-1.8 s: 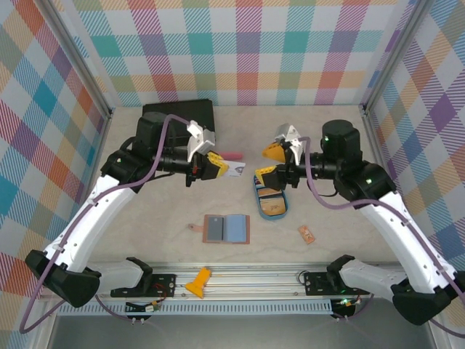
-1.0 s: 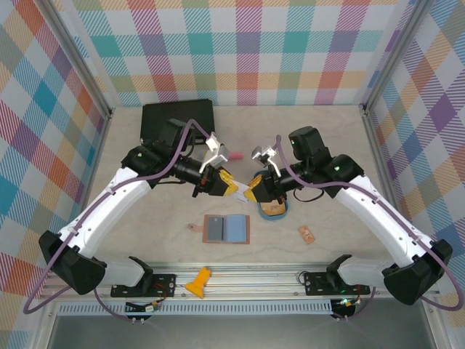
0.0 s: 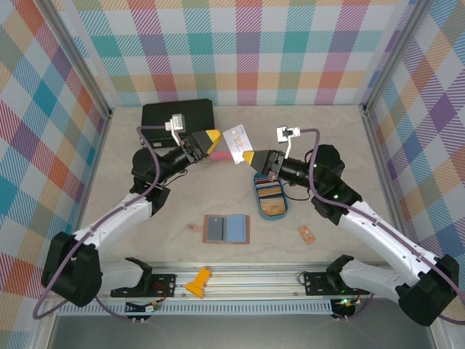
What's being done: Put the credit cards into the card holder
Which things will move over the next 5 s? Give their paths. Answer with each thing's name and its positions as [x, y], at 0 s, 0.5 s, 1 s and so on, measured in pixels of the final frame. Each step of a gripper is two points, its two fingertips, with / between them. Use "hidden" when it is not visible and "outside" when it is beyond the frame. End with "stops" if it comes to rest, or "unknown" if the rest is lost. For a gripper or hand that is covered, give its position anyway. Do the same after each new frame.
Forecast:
white credit card: [238, 144] [237, 141] [238, 142] [239, 146] [241, 151] [243, 155] [246, 160] [252, 176] [252, 212] [239, 224] [234, 223]
robot's left gripper: [220, 134]/[219, 133] [228, 134]/[225, 134] [233, 140]/[233, 140] [239, 154]/[239, 154] [239, 155]/[239, 155] [239, 152]/[239, 152] [242, 156]/[242, 156] [237, 160]/[237, 161] [196, 210]/[205, 207] [195, 219]/[205, 216] [195, 221]/[204, 218]
robot's right gripper: [245, 153]/[245, 153] [243, 150]/[243, 150] [241, 152]/[244, 151] [255, 154]/[259, 151] [253, 158]/[256, 156] [254, 159]/[255, 158] [252, 158]/[252, 158] [258, 165]/[258, 165] [256, 218]/[257, 218] [241, 221]/[241, 221] [235, 222]/[235, 222]

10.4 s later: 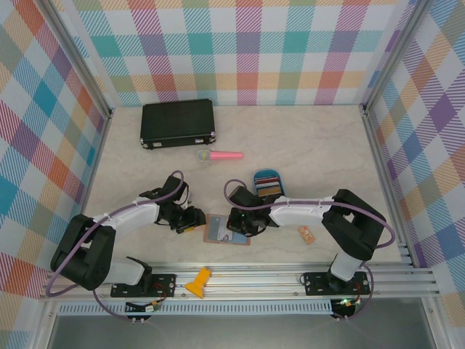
robot's right gripper: [233, 229]/[233, 229] [230, 228]/[231, 228] [228, 228]/[229, 228] [227, 228]/[233, 229] [226, 228]/[234, 229] [225, 227]/[232, 228] [226, 227]/[234, 229] [225, 227]/[234, 229] [223, 226]/[232, 228] [220, 226]/[229, 227] [217, 226]/[226, 228]

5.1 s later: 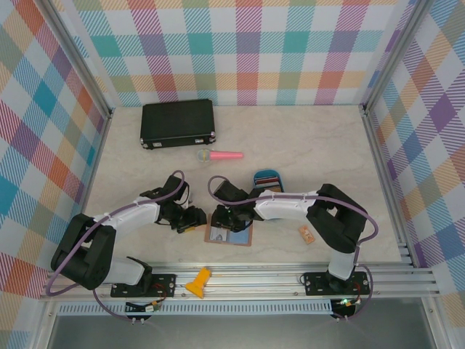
robot's right gripper: [216, 225]/[224, 227] [221, 221]/[231, 223] [227, 225]/[243, 226] [226, 225]/[242, 226] [215, 226]/[229, 226] [213, 228]/[228, 228] [214, 228]/[229, 229] [213, 229]/[228, 230] [211, 229]/[223, 230] [211, 228]/[225, 228] [228, 226]/[244, 226]

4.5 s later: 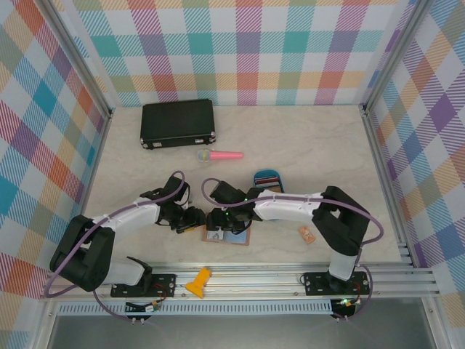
white credit card: [216, 228] [219, 230] [222, 232] [224, 233] stops
brown card holder with blue sleeves: [226, 229] [230, 230] [233, 231] stops
robot's left gripper: [193, 228]/[204, 225] [198, 230]/[208, 227] [197, 232]/[208, 228] [194, 236]/[205, 231] [193, 236]/[205, 232] [201, 228]/[209, 225] [202, 234]/[206, 233] stops
robot's right gripper: [211, 228]/[225, 228] [228, 225]/[245, 226] [239, 222]/[252, 221] [236, 227]/[248, 226] [236, 228]/[249, 227] [235, 228]/[248, 227] [234, 227]/[248, 227] [233, 228]/[246, 228] [228, 229]/[241, 229] [222, 226]/[234, 227] [216, 227]/[228, 229]

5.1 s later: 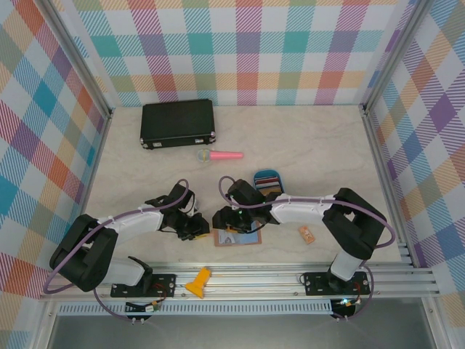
robot's right gripper: [215, 227]/[227, 229] [224, 221]/[238, 221] [236, 225]/[255, 224] [231, 223]/[249, 222] [230, 228]/[247, 226] [222, 227]/[239, 228] [213, 228]/[229, 228] [208, 227]/[222, 228] [205, 227]/[219, 230] [203, 226]/[216, 228] [224, 211]/[240, 212]

